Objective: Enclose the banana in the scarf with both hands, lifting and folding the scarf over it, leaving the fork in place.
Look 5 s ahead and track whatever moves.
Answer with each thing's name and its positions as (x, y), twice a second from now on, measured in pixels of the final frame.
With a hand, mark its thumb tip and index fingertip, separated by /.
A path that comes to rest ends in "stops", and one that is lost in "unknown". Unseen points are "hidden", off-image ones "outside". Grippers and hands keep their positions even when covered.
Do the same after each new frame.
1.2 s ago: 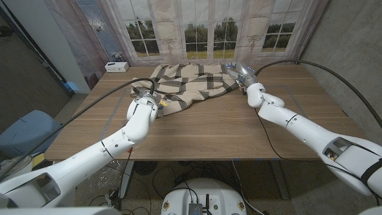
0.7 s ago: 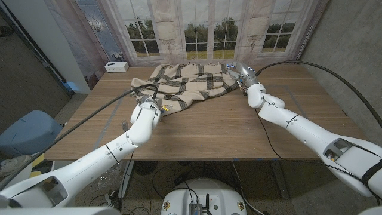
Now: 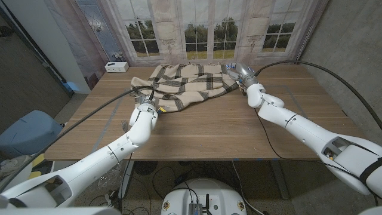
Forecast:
beige plaid scarf: (186, 85) (184, 85) (185, 82) (185, 80) (186, 78) (187, 76) (189, 75) (193, 76) (194, 78) (196, 81) (198, 83)
left robot hand: (148, 88)/(140, 83) (146, 88)/(138, 84) (148, 83)/(140, 78) (150, 74)/(143, 67) (152, 62)/(147, 54) (160, 52)/(156, 41) (172, 46)/(170, 35) (186, 44)/(186, 33) (195, 46)/(196, 35) (204, 47)/(206, 37) (212, 49)/(215, 39)
right robot hand: (228, 72)/(226, 66) (222, 76)/(221, 72) (215, 84)/(214, 79) (212, 88)/(210, 84) (210, 92)/(208, 88) (211, 94)/(208, 90) (210, 98)/(208, 93) (208, 103)/(204, 98) (204, 107)/(200, 102) (200, 111)/(196, 107) (197, 114)/(193, 111)

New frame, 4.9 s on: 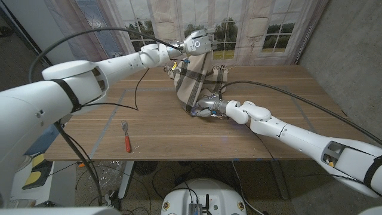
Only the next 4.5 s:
beige plaid scarf: (198, 82) (199, 85) (201, 87) (203, 89) stops
left robot hand: (211, 48)/(214, 38) (215, 50)/(220, 40) (219, 52)/(226, 41) (224, 53)/(232, 42) (218, 54)/(229, 43) (213, 53)/(224, 41) (208, 47)/(215, 36) (200, 44)/(202, 31) (190, 43)/(188, 32) (179, 44)/(176, 37)
right robot hand: (196, 114)/(192, 111) (198, 112)/(195, 109) (200, 110)/(197, 106) (201, 107)/(199, 103) (211, 95)/(208, 89) (220, 87)/(219, 79) (225, 81)/(225, 73) (229, 76)/(229, 68) (231, 72)/(231, 66) (233, 69)/(234, 64)

